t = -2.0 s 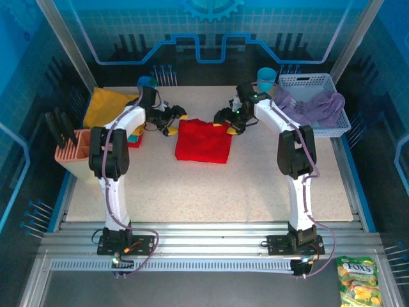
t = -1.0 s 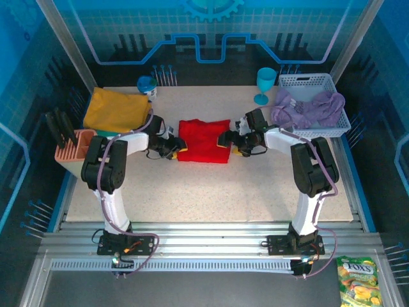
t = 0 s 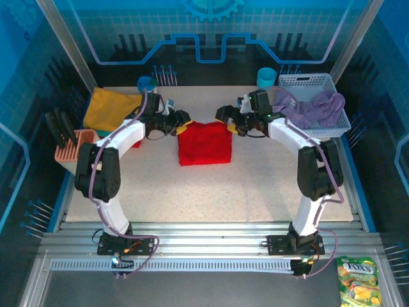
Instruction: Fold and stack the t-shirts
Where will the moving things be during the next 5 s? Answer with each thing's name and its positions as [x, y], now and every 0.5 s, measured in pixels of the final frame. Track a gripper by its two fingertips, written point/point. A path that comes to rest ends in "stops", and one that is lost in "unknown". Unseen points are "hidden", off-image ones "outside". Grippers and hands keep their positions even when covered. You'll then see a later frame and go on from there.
robot's left gripper: [186, 128]/[191, 122] [194, 131]/[197, 126] [186, 129]/[190, 122] [169, 122]/[178, 112] [169, 145]/[179, 137] [176, 150]/[185, 143] [176, 150]/[184, 144] [179, 142]/[188, 137] [175, 144]/[184, 139] [177, 144]/[186, 139] [180, 143]/[188, 138]
robot's right gripper: [215, 118]/[227, 128] [200, 119]/[209, 130] [202, 117]/[209, 129] [204, 107]/[213, 119] [217, 119]/[234, 124] [238, 143]/[259, 146] [242, 152]/[262, 154] stops

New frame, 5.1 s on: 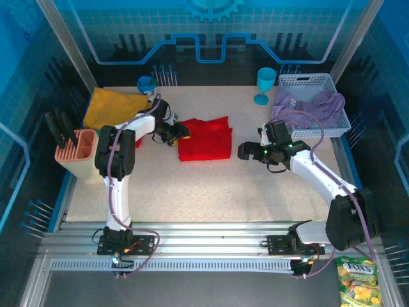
folded red t-shirt: [204, 139] [205, 139] [203, 138] [189, 131] [166, 115] [154, 110] [143, 103] [137, 101] [132, 102] [127, 104] [123, 105]
robot's left gripper: [181, 142]/[189, 138] [183, 142]/[188, 139] [184, 140]/[185, 139] [173, 123]/[174, 123] [160, 101]/[160, 101] [146, 95]/[146, 95] [135, 89]/[136, 89] [128, 88]/[128, 88] [120, 88]/[121, 88] [111, 88]/[111, 89] [105, 96]/[106, 96]
robot's right gripper: [241, 153]/[261, 157] [243, 154]/[263, 158] [245, 155]/[265, 159] [246, 159]/[265, 163] [244, 157]/[262, 161] [243, 156]/[261, 159] [240, 155]/[258, 159] [238, 153]/[256, 156] [233, 155]/[251, 158] [231, 155]/[249, 158] [227, 157]/[245, 160]

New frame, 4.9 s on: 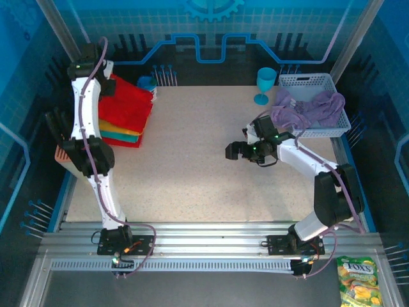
robot's left gripper: [104, 92]/[104, 92] [102, 98]/[102, 98] [98, 100]/[99, 101] [98, 103]/[99, 103] [97, 102]/[97, 102] [81, 101]/[101, 104] [86, 91]/[111, 92] [112, 113]/[136, 111] [120, 140]/[142, 137] [124, 146]/[144, 142] [133, 144]/[153, 143]
robot's right gripper: [228, 156]/[246, 159] [227, 157]/[245, 160] [226, 158]/[244, 160] [226, 158]/[244, 161] [225, 159]/[243, 161] [225, 158]/[243, 160] [227, 156]/[245, 158] [240, 142]/[261, 141] [251, 152]/[273, 147] [259, 151]/[281, 147] [266, 143]/[288, 141]

